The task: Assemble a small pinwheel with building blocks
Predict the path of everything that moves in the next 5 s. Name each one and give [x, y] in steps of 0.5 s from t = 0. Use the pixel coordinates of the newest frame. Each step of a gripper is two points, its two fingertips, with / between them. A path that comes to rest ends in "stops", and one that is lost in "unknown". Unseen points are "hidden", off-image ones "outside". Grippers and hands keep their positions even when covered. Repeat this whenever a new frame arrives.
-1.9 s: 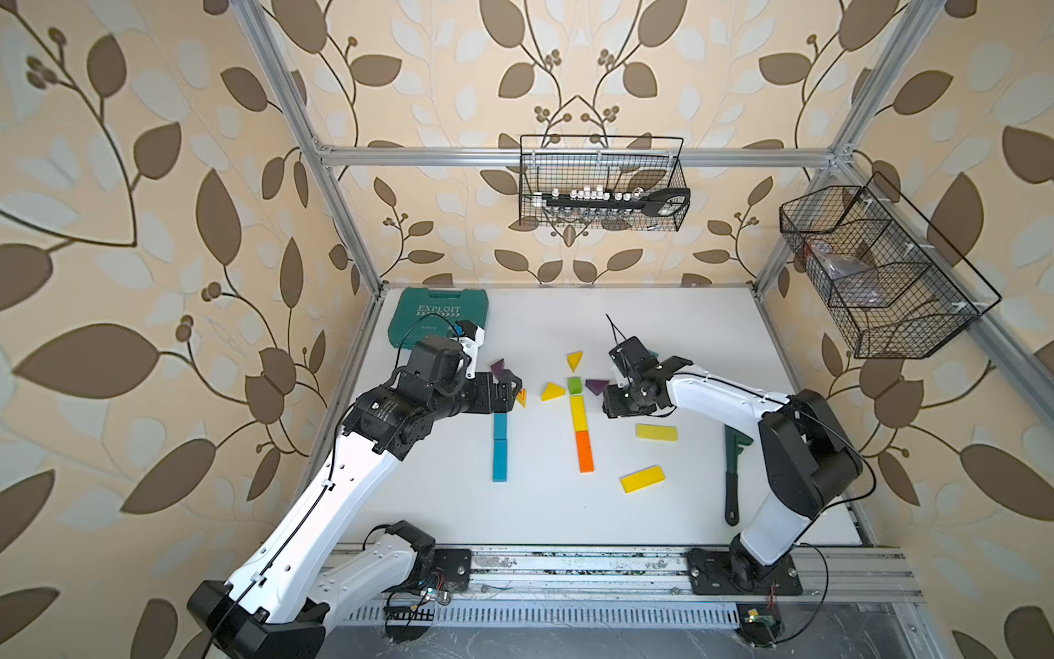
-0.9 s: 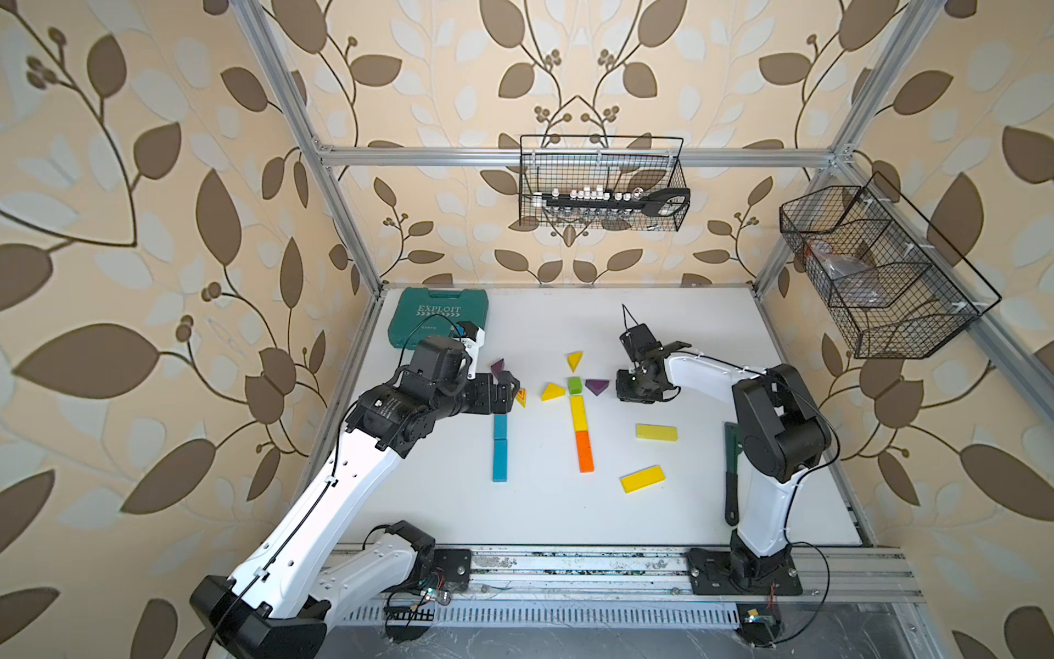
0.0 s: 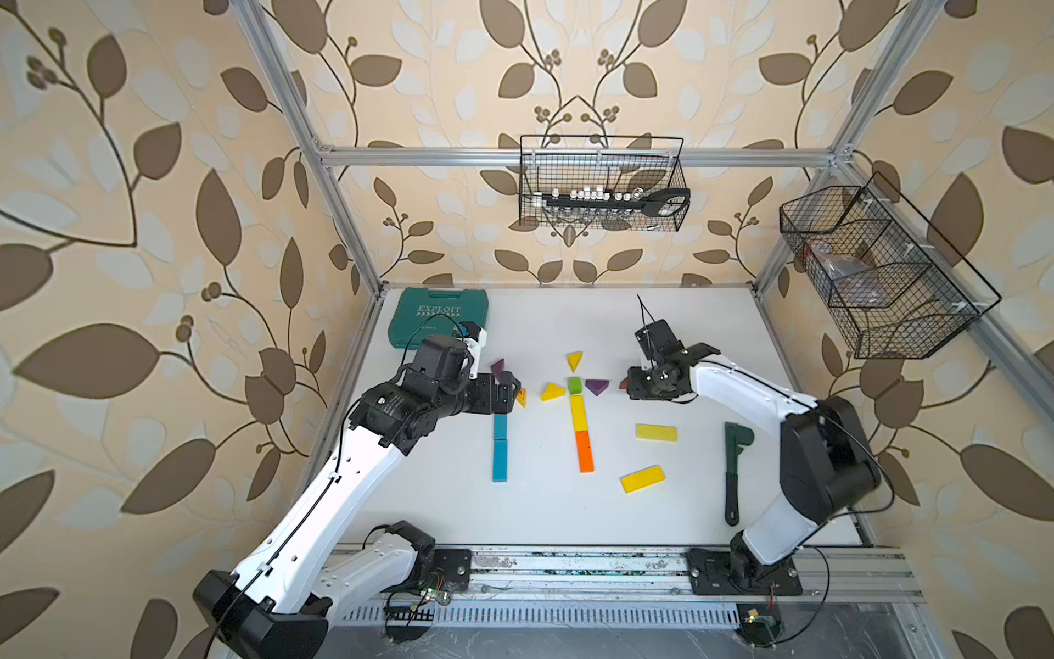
lemon-yellow rectangular block: [655, 432] [655, 432] [658, 444] [657, 444] [663, 425] [657, 409] [657, 405] hidden [657, 405] stops
robot's right gripper: [629, 391]/[648, 391] [637, 417]/[661, 418] [641, 437]/[668, 440] [651, 450]/[667, 450] [658, 423]/[669, 425] [651, 408]/[661, 409] [651, 404]/[661, 404] [647, 405]/[671, 405] [630, 482]/[672, 490] [621, 475]/[662, 488] [626, 469]/[640, 472]

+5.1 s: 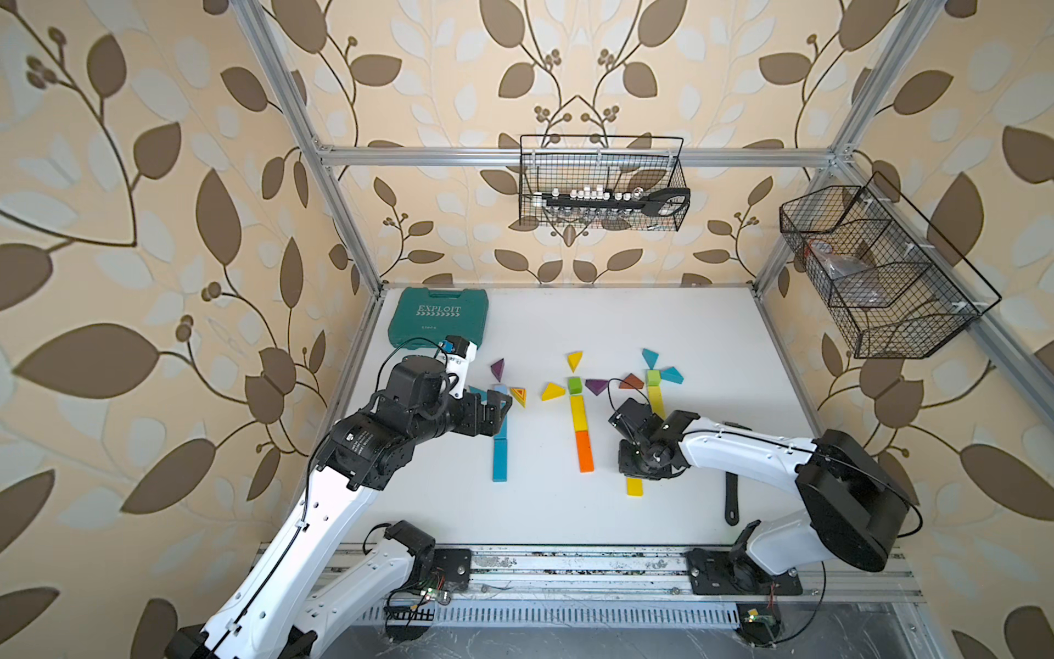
golden-yellow rectangular block: [634, 474] [672, 445] stops
robot's left gripper: [467, 393]/[510, 401] [467, 393]/[510, 401] [467, 393]/[510, 401] [467, 393]/[510, 401] [467, 393]/[511, 401] [467, 393]/[510, 400] [466, 393]/[510, 400] [443, 389]/[491, 388] [371, 413]/[416, 394] [386, 410]/[426, 397] [403, 395]/[441, 387]
robot's right gripper: [627, 468]/[639, 470] [663, 439]/[675, 441] [661, 439]/[672, 440] [657, 435]/[667, 436] [657, 435]/[670, 435] [655, 433]/[669, 434] [653, 431]/[670, 433] [655, 400]/[696, 402] [697, 376]/[740, 385] [694, 378]/[735, 386] [684, 378]/[725, 381]

